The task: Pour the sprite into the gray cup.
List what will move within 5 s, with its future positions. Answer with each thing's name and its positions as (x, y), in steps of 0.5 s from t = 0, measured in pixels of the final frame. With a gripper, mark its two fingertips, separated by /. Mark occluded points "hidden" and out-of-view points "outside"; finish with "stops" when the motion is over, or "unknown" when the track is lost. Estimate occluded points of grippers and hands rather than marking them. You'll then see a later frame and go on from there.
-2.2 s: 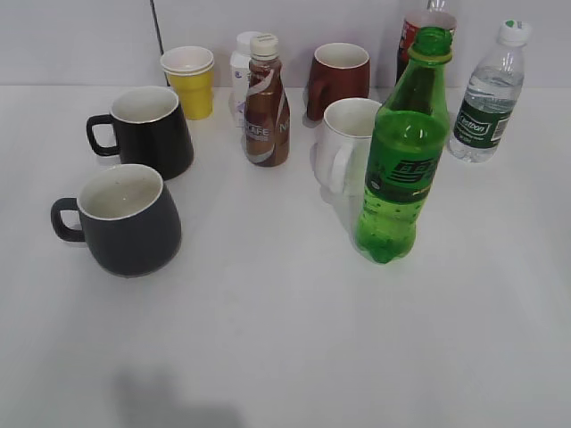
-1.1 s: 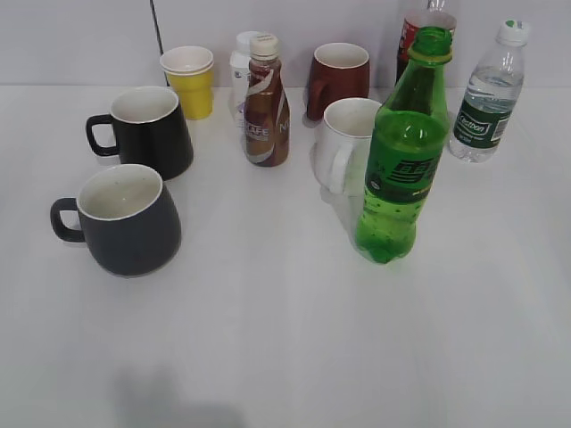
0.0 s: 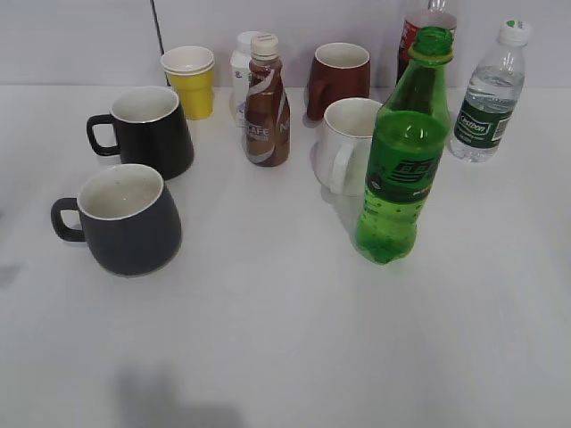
gray mug: (125, 220) (125, 220) (125, 220) (126, 224) (127, 228) (122, 216) (114, 195) (112, 194) (111, 197) (112, 200) (113, 202)
robot's left gripper: outside outside/(3, 180) (32, 230)/(56, 238) (41, 224)/(64, 230) (72, 207)/(87, 212) (74, 176)/(78, 178) (69, 151)/(74, 153) (65, 156)/(69, 158) (65, 157)/(69, 159) stops
robot's right gripper: outside outside outside outside outside outside outside outside (501, 229)/(541, 222) (415, 213)/(471, 196) (370, 186)/(426, 174)

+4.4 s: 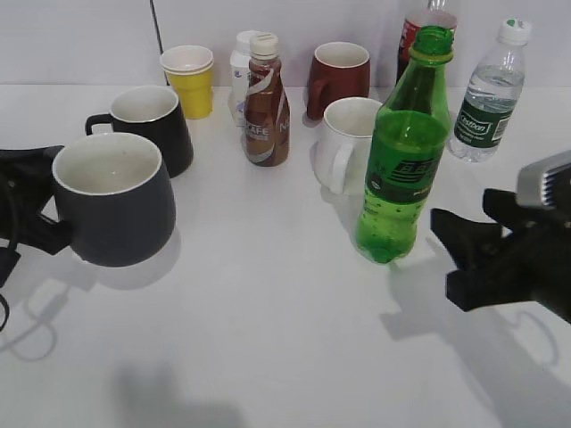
gray mug: (112, 200) (113, 202) (117, 201) (137, 201) (181, 211) (188, 220) (188, 221) (189, 227) (189, 229) (189, 229) (187, 209)
green Sprite bottle: (403, 155) (402, 154) (383, 149) (340, 138) (328, 98) (328, 72) (328, 65) (325, 67) (325, 67) (326, 68) (322, 110)
robot's left gripper: (67, 158)/(71, 160) (69, 159)/(73, 161) (71, 159)/(75, 162) (105, 156)/(109, 159) (154, 156)/(157, 160) (154, 157)/(158, 161) (154, 157)/(158, 161) (157, 160)/(161, 164) (157, 162)/(161, 165) (157, 162)/(161, 166) (151, 150)/(155, 153)
robot's right gripper: (436, 219)/(482, 202) (383, 204)/(440, 188) (348, 141)/(392, 136) (302, 158)/(333, 120) (300, 109)/(312, 54) (305, 85)/(311, 31) (305, 80)/(304, 26) (307, 78)/(301, 25) (308, 75)/(300, 23) (306, 80)/(301, 28) (298, 133)/(309, 83)

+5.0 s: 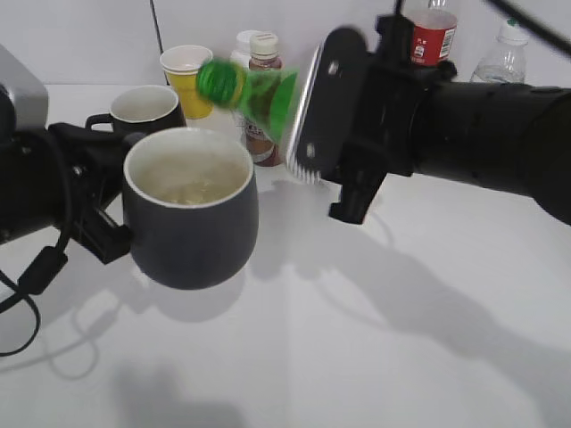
gray mug: (187, 207) (164, 181) (150, 181) (149, 198) stops
green Sprite bottle: (321, 114) (374, 122) (406, 127) (407, 126) (415, 123) (427, 125) (427, 136) (427, 148) stops
robot's left gripper: (151, 147)/(155, 150) (121, 127)/(125, 128) (95, 163)/(99, 164) (93, 184)/(106, 187) (74, 196)/(95, 201) (47, 184)/(70, 189) (33, 164)/(57, 169) (42, 164)/(66, 170) (32, 144)/(61, 151) outside outside
robot's right gripper: (296, 136)/(311, 88) (315, 87)/(355, 70) (358, 129)/(397, 116) (359, 128)/(398, 115) (369, 117)/(409, 104) (385, 131)/(425, 123) (384, 147)/(433, 139) (386, 129)/(443, 120) (426, 45)/(496, 28) (548, 10)/outside outside

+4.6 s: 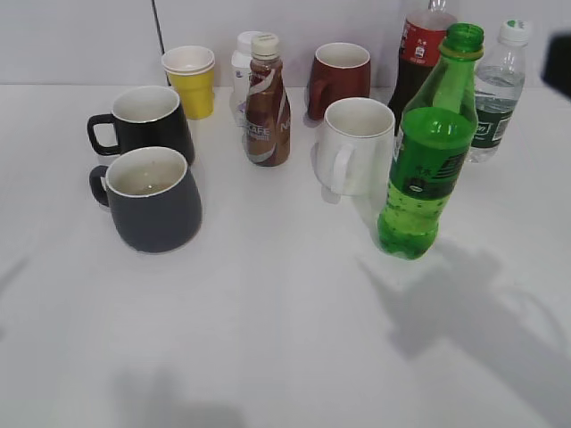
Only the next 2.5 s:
robot's right gripper: (568, 68)/outside outside stops

